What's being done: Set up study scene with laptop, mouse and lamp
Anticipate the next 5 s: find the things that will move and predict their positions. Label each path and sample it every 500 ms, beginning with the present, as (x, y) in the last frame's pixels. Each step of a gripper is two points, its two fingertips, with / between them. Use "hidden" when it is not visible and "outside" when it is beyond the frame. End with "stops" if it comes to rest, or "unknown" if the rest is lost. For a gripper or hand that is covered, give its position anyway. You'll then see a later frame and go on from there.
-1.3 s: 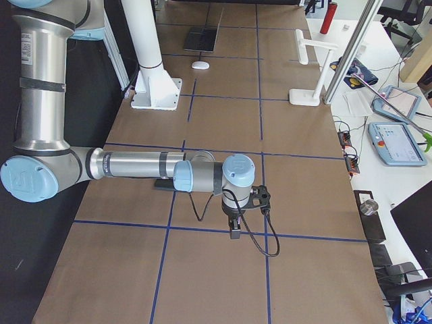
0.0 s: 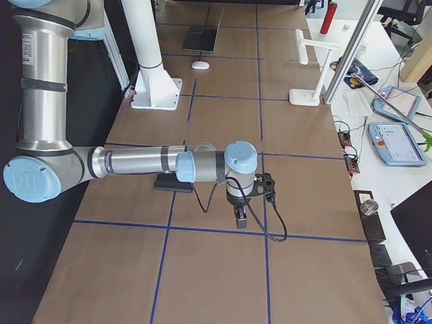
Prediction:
grey laptop: (204, 36) (204, 36) (204, 36) (204, 36) (204, 36) (204, 36) (206, 37) (210, 38) (218, 42) (228, 49) (244, 58)
robot's left gripper: outside outside outside outside (234, 6)/(221, 7) (227, 10)/(214, 9) (223, 13)/(214, 12) (222, 14)/(221, 14) (227, 12)/(226, 12) (239, 14)/(238, 14) (259, 24)/(258, 24)

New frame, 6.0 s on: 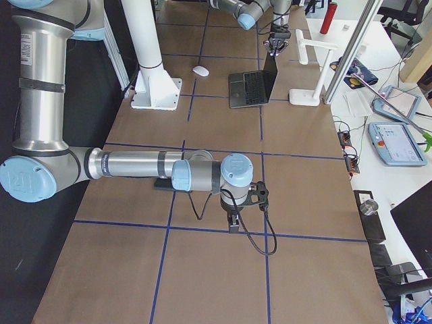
robot's left gripper: (273, 60)/(271, 60) (279, 56)/(268, 57) (274, 33)/(259, 35) (265, 8)/(252, 10) outside outside outside stops
robot's right gripper: (230, 204)/(232, 227) (230, 204)/(232, 227) (230, 203)/(233, 227) (235, 192)/(240, 215) (231, 164)/(237, 185) (207, 163)/(206, 184) (201, 164)/(198, 183) (191, 172)/(189, 190) (183, 182)/(182, 196) (181, 182)/(180, 193) (182, 184)/(182, 184)

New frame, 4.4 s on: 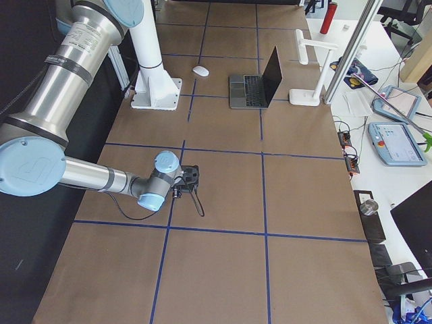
black mouse pad: (174, 178) (175, 176) (191, 166) (208, 150) (223, 134) (237, 117) (242, 110) (242, 108) (242, 106) (241, 118) (241, 122)
robot's right gripper: (181, 181)/(181, 194) (181, 184)/(181, 187) (194, 174)/(194, 174) (232, 145)/(232, 146) (253, 106)/(253, 106) (249, 105)/(249, 106) (248, 108)/(248, 108) (249, 102)/(249, 102) (248, 107)/(248, 107) (246, 116)/(246, 122) (248, 118)/(248, 131)

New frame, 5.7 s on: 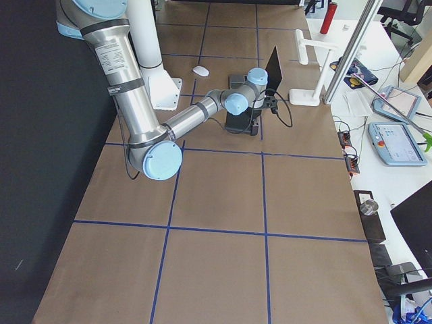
white computer mouse: (200, 71) (200, 71) (200, 71) (200, 71) (200, 71) (200, 71) (200, 71) (201, 70) (204, 69) (207, 67) (211, 69)
robot's left gripper: outside outside/(240, 5) (239, 29)/(230, 35) (222, 50)/(212, 56) (209, 58)/(199, 64) (205, 60)/(196, 66) (202, 65)/(193, 70) (202, 68)/(192, 74) (200, 70)/(194, 74) (204, 67)/(197, 71) (217, 64)/(211, 68)
robot's right gripper: (249, 124)/(253, 138) (243, 158)/(251, 175) (227, 193)/(238, 212) (224, 197)/(234, 217) stops

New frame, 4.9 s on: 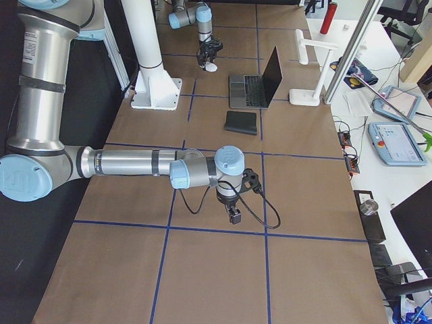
white computer mouse: (209, 66) (218, 77) (227, 87) (236, 99) (243, 111) (244, 115) (245, 120) stops
robot's left gripper: (213, 64)/(207, 68) (223, 69)/(218, 75) (229, 84)/(226, 90) (238, 102)/(237, 109) (243, 108)/(243, 116) (246, 108)/(246, 118) (247, 105)/(247, 116) (245, 81)/(242, 91) (238, 38)/(233, 46) (235, 3)/(231, 10) outside
robot's right gripper: (223, 200)/(233, 220) (223, 200)/(232, 220) (222, 201)/(232, 221) (221, 204)/(230, 224) (221, 206)/(230, 227) (221, 207)/(230, 227) (222, 206)/(231, 227) (222, 208)/(231, 229) (225, 209)/(230, 232) (232, 203)/(235, 226) (230, 203)/(233, 226)

